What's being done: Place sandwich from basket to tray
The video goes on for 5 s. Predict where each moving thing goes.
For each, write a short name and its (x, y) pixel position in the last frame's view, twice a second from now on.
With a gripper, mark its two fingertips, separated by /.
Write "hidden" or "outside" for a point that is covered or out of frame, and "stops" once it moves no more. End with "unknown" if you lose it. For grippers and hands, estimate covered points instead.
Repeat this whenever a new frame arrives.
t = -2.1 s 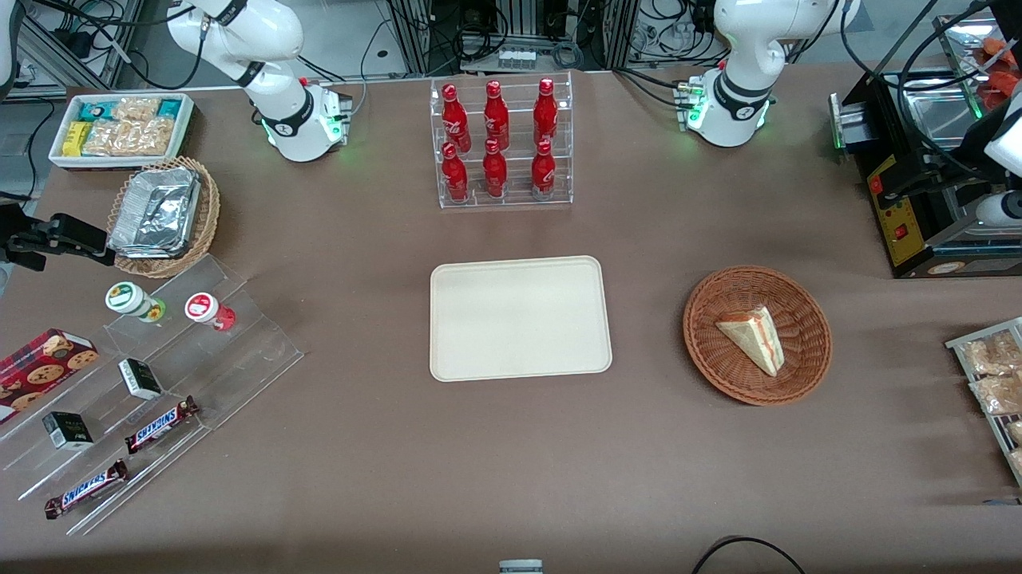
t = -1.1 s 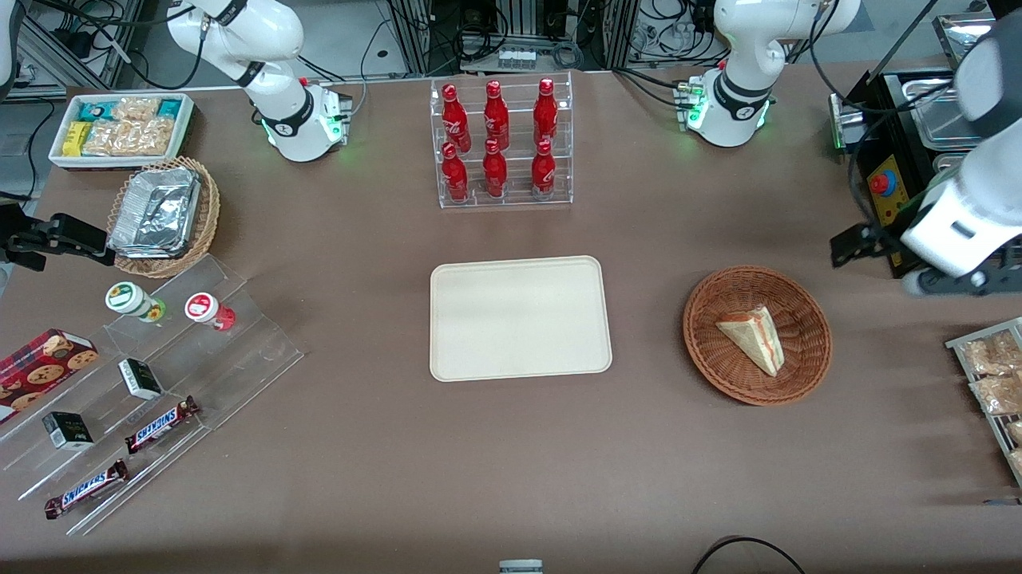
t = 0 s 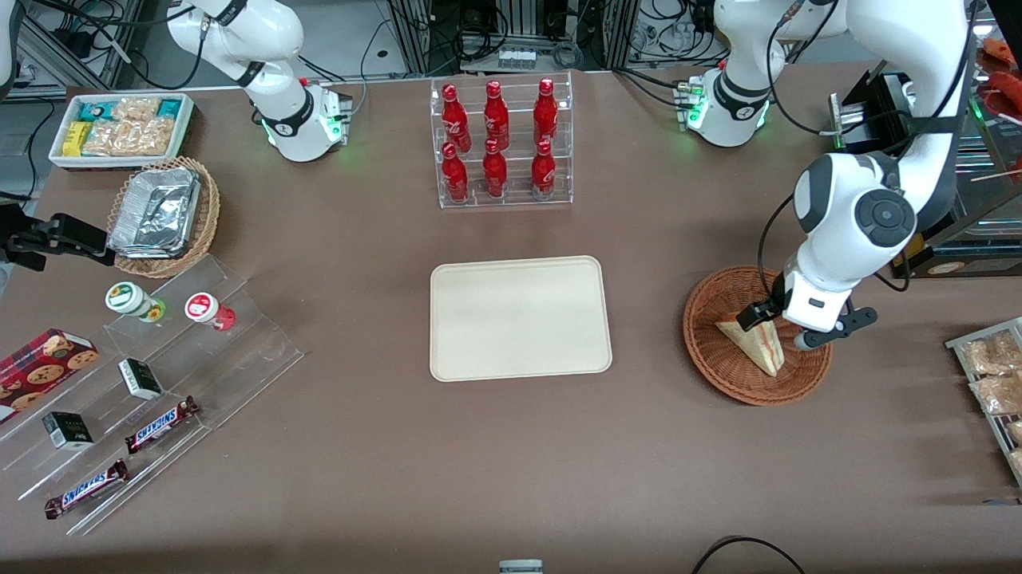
triangular sandwich: (755, 338) (755, 338) (755, 338) (755, 338) (760, 338) (779, 329) (744, 325) (663, 324) (583, 322) (537, 315) (522, 310)
gripper: (746, 327)/(786, 310) (740, 326)/(778, 306) (740, 334)/(775, 313) (738, 337)/(771, 317) (749, 334)/(762, 325) (778, 317)/(786, 313) (731, 298)/(740, 296) (636, 291)/(645, 290) (571, 298)/(580, 296) (527, 294)/(535, 294) (517, 294)/(524, 294)

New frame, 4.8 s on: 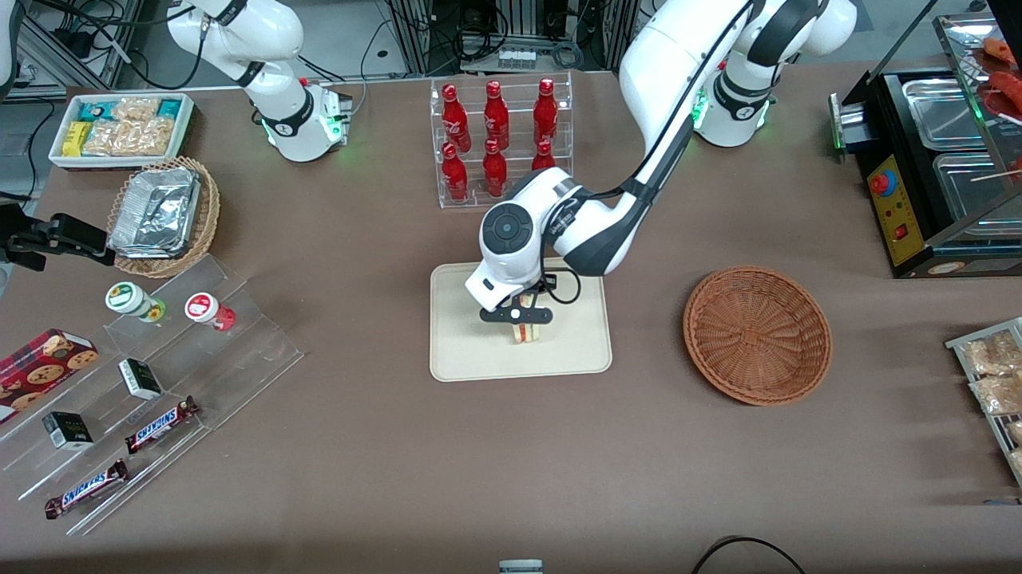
gripper: (520, 293)/(527, 293) (516, 293)/(523, 293) (506, 296)/(522, 297) (495, 301)/(539, 300) (567, 286)/(620, 273) (695, 256)/(755, 236) (798, 247)/(865, 230) (849, 242)/(917, 228) (848, 228)/(916, 220) (853, 209)/(922, 203) (847, 193)/(916, 187)

